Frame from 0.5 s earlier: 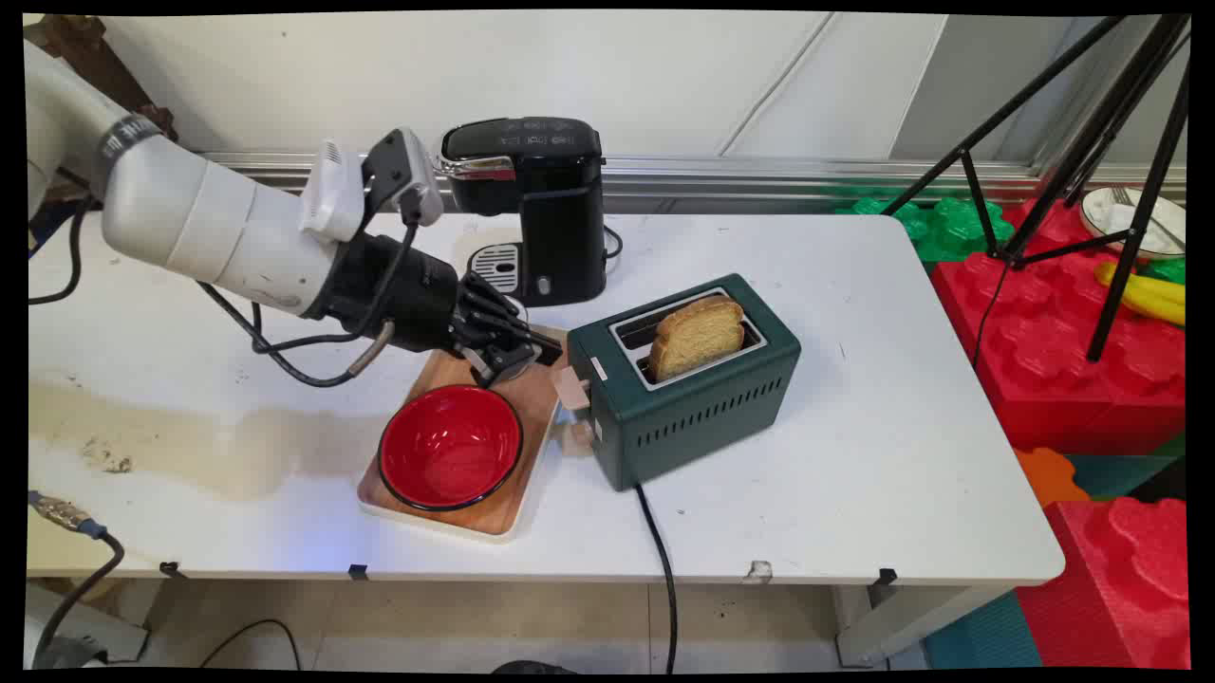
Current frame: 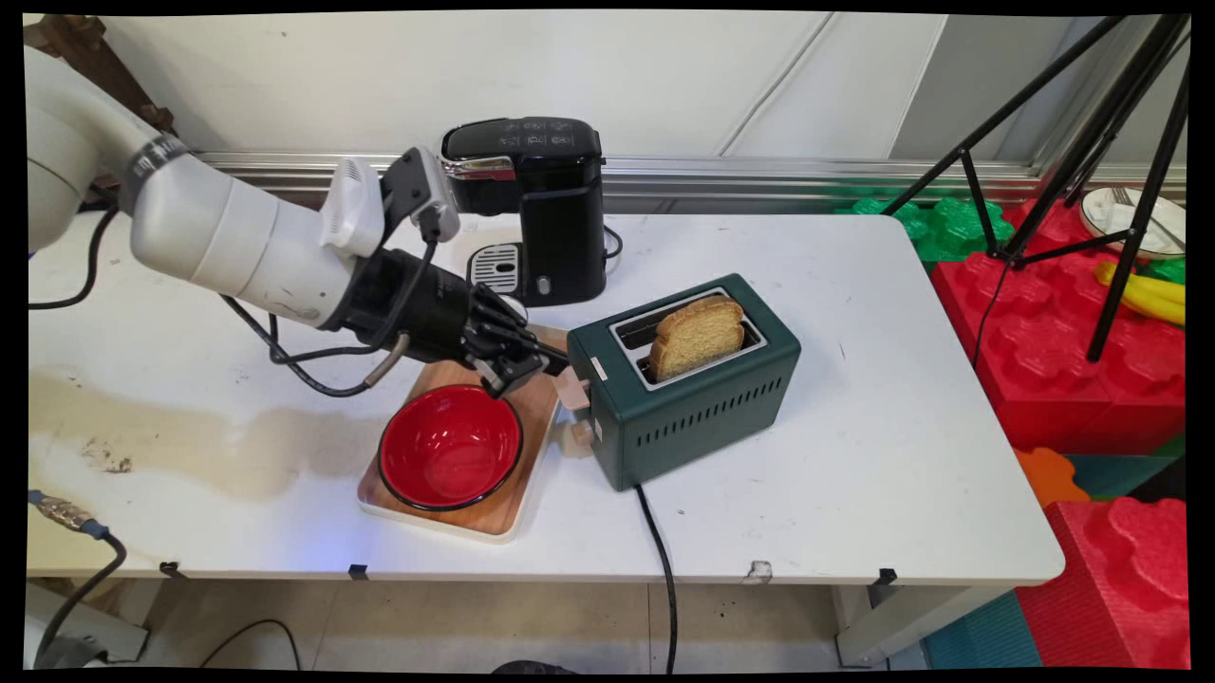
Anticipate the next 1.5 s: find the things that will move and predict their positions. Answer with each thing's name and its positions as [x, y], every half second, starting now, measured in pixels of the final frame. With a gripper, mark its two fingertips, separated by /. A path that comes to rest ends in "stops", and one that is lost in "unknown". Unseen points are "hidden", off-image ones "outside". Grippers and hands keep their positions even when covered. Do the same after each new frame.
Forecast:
robot gripper: [566, 366]/[570, 359] [575, 375]/[578, 367] [577, 388]/[581, 381] [580, 402]/[584, 394]

